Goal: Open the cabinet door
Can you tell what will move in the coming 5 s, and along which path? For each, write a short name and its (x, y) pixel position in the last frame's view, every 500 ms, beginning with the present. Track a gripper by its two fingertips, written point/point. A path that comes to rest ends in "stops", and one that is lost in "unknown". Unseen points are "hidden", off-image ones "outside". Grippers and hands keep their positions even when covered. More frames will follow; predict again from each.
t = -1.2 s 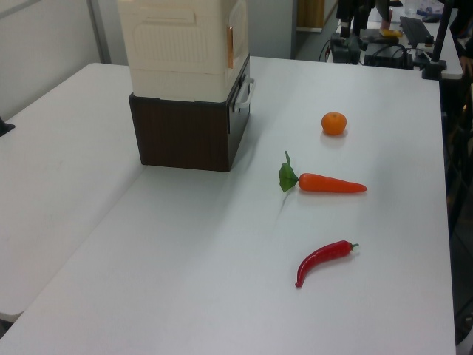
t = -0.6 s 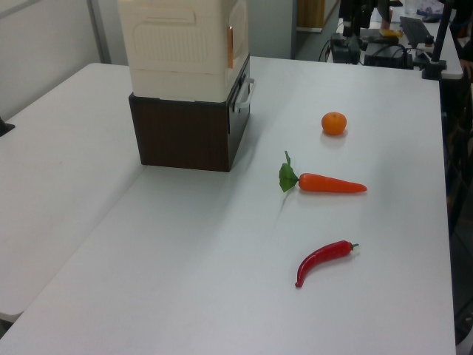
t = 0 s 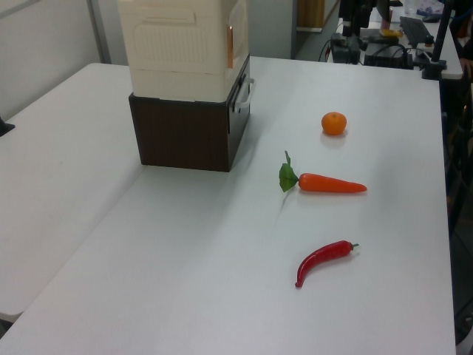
cream cabinet door with copper handle: (236, 35) (236, 35) (236, 35) (236, 35) (236, 35) (236, 35) (236, 35) (236, 35) (242, 35) (260, 32) (280, 27)
gripper: (363, 29)/(347, 37) (361, 29)/(346, 38) (340, 37)/(326, 43) (309, 36)/(296, 43) (270, 51)/(259, 57) (239, 52)/(229, 57) (233, 50)/(229, 53) (232, 51)/(230, 52) (248, 51)/(246, 53) (289, 48)/(287, 50) (346, 35)/(338, 42)

